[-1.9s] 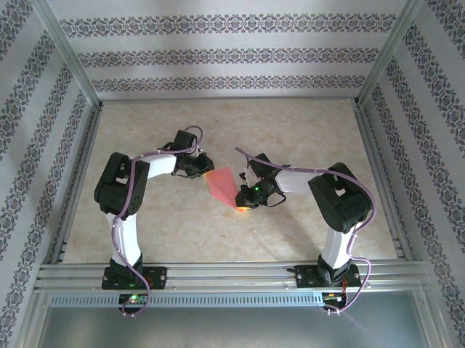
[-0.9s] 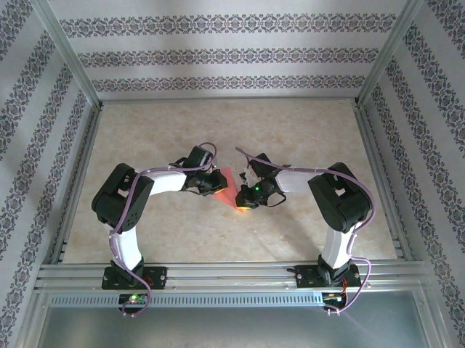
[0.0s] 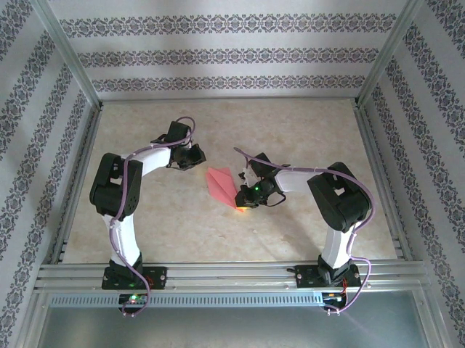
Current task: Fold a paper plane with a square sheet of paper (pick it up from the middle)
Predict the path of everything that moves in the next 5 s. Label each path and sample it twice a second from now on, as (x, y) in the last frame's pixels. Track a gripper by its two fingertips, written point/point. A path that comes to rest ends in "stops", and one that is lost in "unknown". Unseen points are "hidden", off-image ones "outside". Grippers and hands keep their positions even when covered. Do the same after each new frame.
pink folded paper: (223, 186) (223, 186) (223, 186) (223, 186) (223, 186) (223, 186) (223, 186) (223, 186) (223, 186) (223, 186) (221, 170)
robot's left gripper: (202, 161)/(204, 161) (223, 177)/(224, 177) (223, 184)/(224, 183) (223, 184)/(223, 184) (222, 184)/(223, 183) (223, 184)/(223, 184) (223, 183)/(223, 183) (221, 171)/(227, 168) (198, 186)/(208, 178) (198, 183)/(210, 173) (208, 172)/(216, 161)
robot's right gripper: (237, 208)/(238, 208) (237, 208)/(238, 208) (236, 207)/(238, 207) (230, 198)/(232, 198) (232, 203)/(233, 203) (238, 209)/(240, 209) (244, 214)/(246, 215) (245, 192)/(251, 193) (228, 176)/(234, 176) (227, 181)/(228, 181) (226, 160)/(227, 160)

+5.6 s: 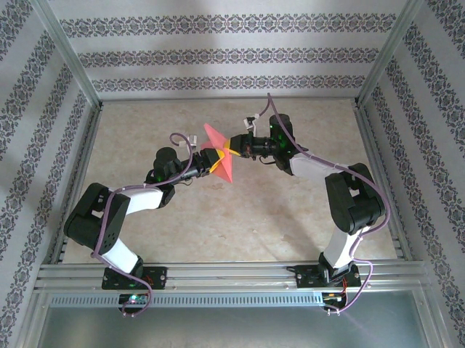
pink folded paper: (219, 152) (218, 151) (219, 150) (202, 159) (185, 169) (189, 174) (198, 179) (206, 180) (212, 181) stops
robot's left gripper: (222, 159)/(224, 154) (222, 156)/(223, 154) (222, 157)/(223, 156) (200, 160)/(201, 160) (189, 172)/(189, 172) (198, 183)/(200, 184) (202, 185)/(205, 186) (212, 185)/(218, 187) (240, 180)/(253, 181) (198, 177)/(211, 174) (209, 184)/(214, 183)
robot's right gripper: (225, 146)/(225, 146) (225, 146)/(225, 147) (229, 146)/(232, 150) (262, 142)/(272, 146) (277, 153)/(290, 157) (279, 155)/(292, 160) (277, 157)/(290, 161) (277, 157)/(289, 162) (278, 156)/(291, 163) (266, 160)/(278, 166) (255, 162)/(268, 167)

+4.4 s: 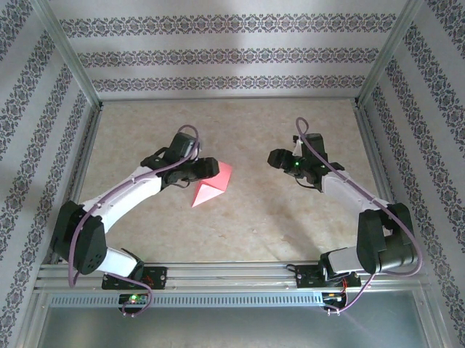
pink folded paper: (212, 181) (212, 181) (211, 182) (211, 182) (210, 181) (210, 181) (209, 180) (209, 180) (226, 179) (244, 179) (250, 179)
robot's left gripper: (203, 172)/(217, 170) (209, 182)/(214, 181) (203, 188)/(206, 187) (199, 192)/(201, 191) (199, 192)/(200, 191) (199, 192)/(200, 191) (200, 191)/(201, 190) (200, 191)/(201, 190) (197, 183)/(208, 179) (224, 179)/(244, 191) (238, 180)/(248, 196)
robot's right gripper: (270, 159)/(282, 164) (256, 162)/(268, 167) (252, 163)/(265, 169) (243, 169)/(255, 175) (218, 185)/(231, 193) (217, 185)/(224, 191) (214, 184)/(220, 189) (214, 184)/(215, 185) (233, 179)/(233, 179) (255, 181)/(255, 181) (252, 182)/(253, 183)

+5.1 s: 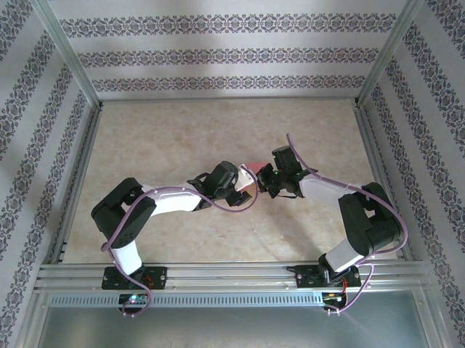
robot's left gripper: (240, 180)/(248, 194) (239, 188)/(243, 195) (238, 193)/(240, 196) (238, 191)/(242, 198) (240, 190)/(244, 197) (242, 191)/(244, 195) (243, 194)/(244, 195) (241, 194)/(241, 194) (238, 193)/(238, 193) (243, 194)/(243, 194) (243, 195)/(243, 195)
robot's right gripper: (252, 182)/(252, 183) (251, 183)/(252, 185) (252, 182)/(255, 187) (252, 185)/(253, 186) (251, 184)/(252, 186) (251, 185)/(252, 187) (250, 179)/(257, 190) (268, 162)/(277, 175) (273, 166)/(283, 178) (270, 171)/(276, 178) (264, 173)/(268, 178)

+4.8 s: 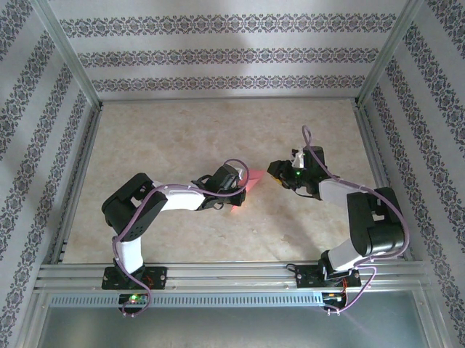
robot's right gripper: (267, 170)/(272, 176) (260, 177)/(263, 180) (253, 185)/(255, 186) (245, 184)/(246, 184) (246, 184)/(247, 184) (249, 185)/(250, 186) (250, 183)/(251, 184) (246, 187)/(248, 188) (249, 190)/(250, 191) stops

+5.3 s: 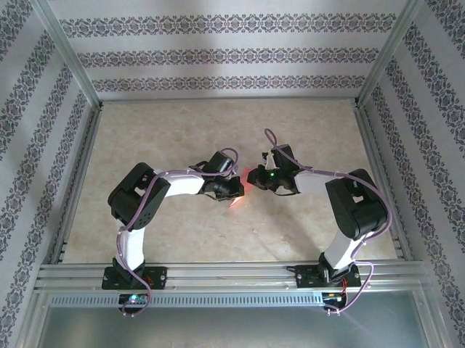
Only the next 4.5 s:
robot's left gripper: (242, 195)/(243, 195) (242, 195)/(243, 195) (238, 196)/(242, 194) (235, 198)/(239, 196) (234, 195)/(239, 192) (235, 196)/(239, 194) (236, 198)/(238, 197) (235, 199)/(238, 198) (233, 200)/(236, 199) (234, 202)/(236, 202)

